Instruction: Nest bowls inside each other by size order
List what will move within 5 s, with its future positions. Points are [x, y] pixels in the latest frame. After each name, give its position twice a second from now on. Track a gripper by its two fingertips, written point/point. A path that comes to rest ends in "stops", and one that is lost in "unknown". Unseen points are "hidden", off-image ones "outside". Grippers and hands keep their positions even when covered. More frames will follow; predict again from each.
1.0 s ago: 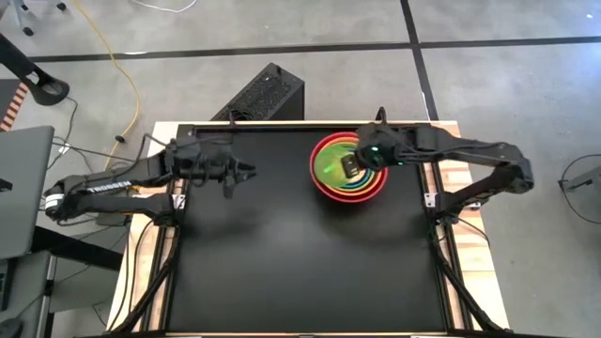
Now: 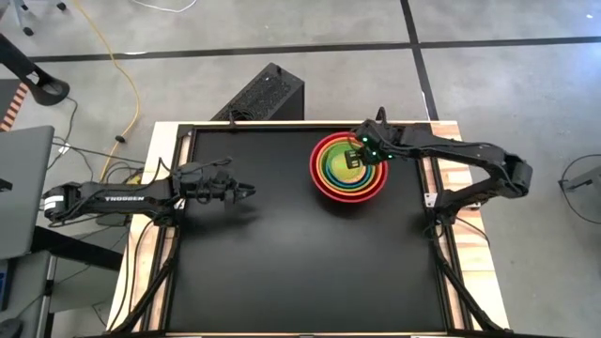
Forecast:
left gripper: [255, 192]/[254, 187] [255, 192]/[254, 188] [255, 193]/[254, 189] [255, 193]/[255, 189] [254, 188]/[255, 183] [246, 184]/[246, 180] [243, 184]/[243, 181] [240, 184]/[239, 181] [236, 186]/[235, 183] stops
right gripper: [354, 166]/[365, 166] [356, 165]/[367, 165] [354, 166]/[368, 166] [353, 166]/[368, 166] [359, 177]/[370, 175] [347, 208]/[349, 203] [354, 200]/[355, 196] [361, 192]/[362, 190] [368, 192]/[369, 190] stops

